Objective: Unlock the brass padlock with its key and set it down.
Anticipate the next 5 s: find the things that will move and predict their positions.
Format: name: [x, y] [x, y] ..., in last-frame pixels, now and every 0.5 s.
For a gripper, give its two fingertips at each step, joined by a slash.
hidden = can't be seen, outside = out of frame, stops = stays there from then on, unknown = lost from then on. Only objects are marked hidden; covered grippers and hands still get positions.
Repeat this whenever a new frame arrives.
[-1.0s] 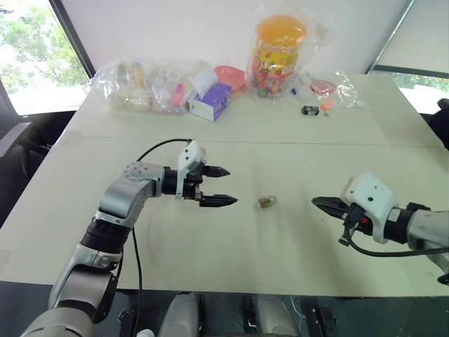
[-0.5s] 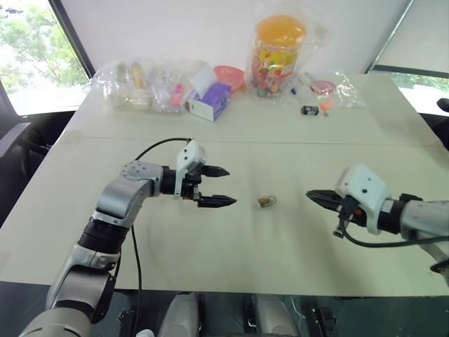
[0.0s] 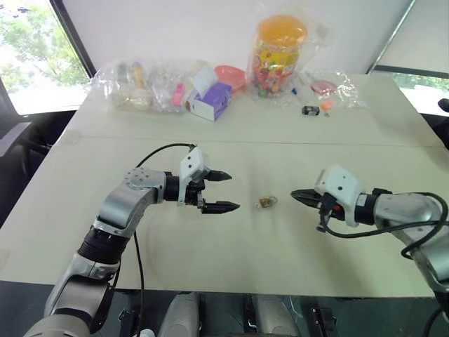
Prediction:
brass padlock: [267, 201] [267, 201] [267, 201] [266, 201] [264, 194] [259, 183] [258, 178] [260, 176] [262, 175] [260, 177] [258, 178]
small metal key: [257, 205] [257, 205] [257, 205] [256, 202] [252, 193] [245, 183] [244, 177] [246, 175] [248, 172] hidden hidden
left gripper: [232, 178]/[240, 206] [231, 180]/[239, 209] [229, 180]/[239, 209] [226, 182]/[235, 210] [227, 179]/[235, 204] [235, 173]/[241, 190] [241, 171]/[244, 183] [245, 170]/[247, 178] [249, 170]/[249, 173] [249, 173]/[249, 176] [249, 176]/[250, 178]
right gripper: [291, 192]/[291, 194] [278, 183]/[272, 215] [265, 186]/[262, 215] [261, 192]/[260, 208] [259, 188]/[259, 200] [253, 175]/[253, 188] [251, 170]/[251, 183] [254, 168]/[252, 181] [256, 166]/[253, 180] [253, 169]/[251, 182] [250, 170]/[249, 184]

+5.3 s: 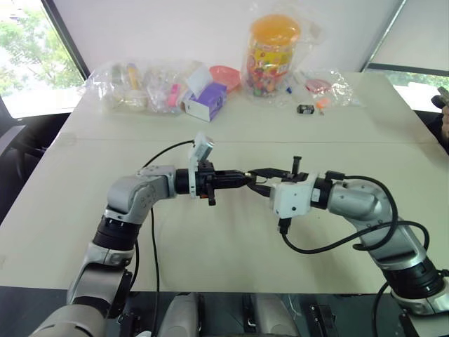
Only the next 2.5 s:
brass padlock: [256, 179] [254, 180] [251, 180] [250, 181] [250, 183] [252, 194]
left gripper: [249, 177]/[251, 180] [247, 178]/[249, 181] [245, 178]/[247, 181] [244, 179]/[246, 182] [245, 179]/[247, 182] [246, 190]/[248, 192]
right gripper: [248, 171]/[248, 185] [248, 166]/[246, 196] [259, 170]/[258, 181] [266, 179]/[266, 183] [272, 189]/[271, 192] [288, 210]/[287, 212]

